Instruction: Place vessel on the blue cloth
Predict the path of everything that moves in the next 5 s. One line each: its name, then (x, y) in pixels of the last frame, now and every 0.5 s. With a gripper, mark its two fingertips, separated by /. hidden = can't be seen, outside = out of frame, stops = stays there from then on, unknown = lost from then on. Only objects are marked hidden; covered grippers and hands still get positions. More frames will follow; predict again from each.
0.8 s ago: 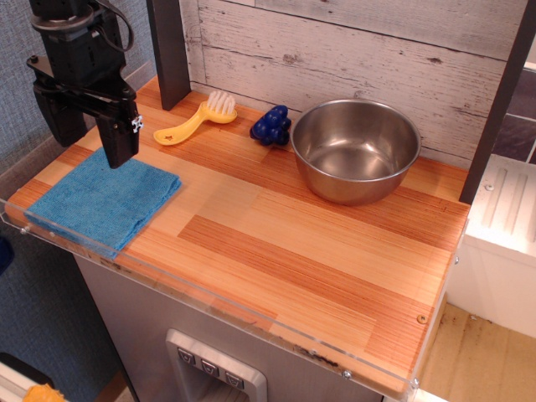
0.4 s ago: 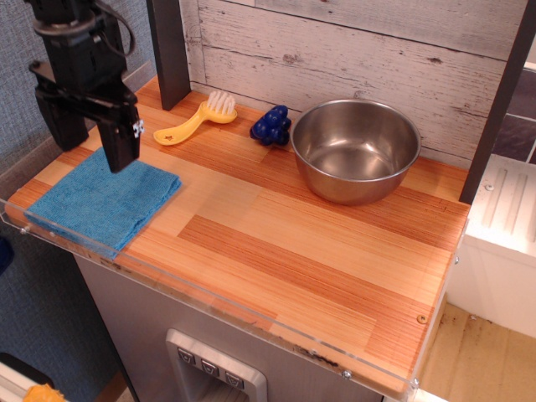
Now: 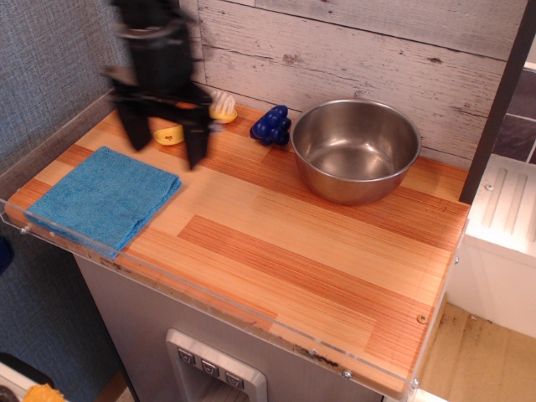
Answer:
steel bowl: (355, 151) (355, 151) (355, 151) (354, 154) (358, 167) (249, 151) (98, 145) (58, 157) (69, 157) (81, 164) (89, 171)
black robot gripper: (140, 150)/(194, 168) (230, 137)/(286, 150) (253, 152)/(310, 163) (272, 170)/(307, 175) (285, 168)/(301, 171) (176, 149)/(187, 152) (32, 144)/(41, 149) (3, 155)/(11, 160) (17, 157)/(27, 162) (28, 165)/(41, 171) (27, 168)/(60, 182)

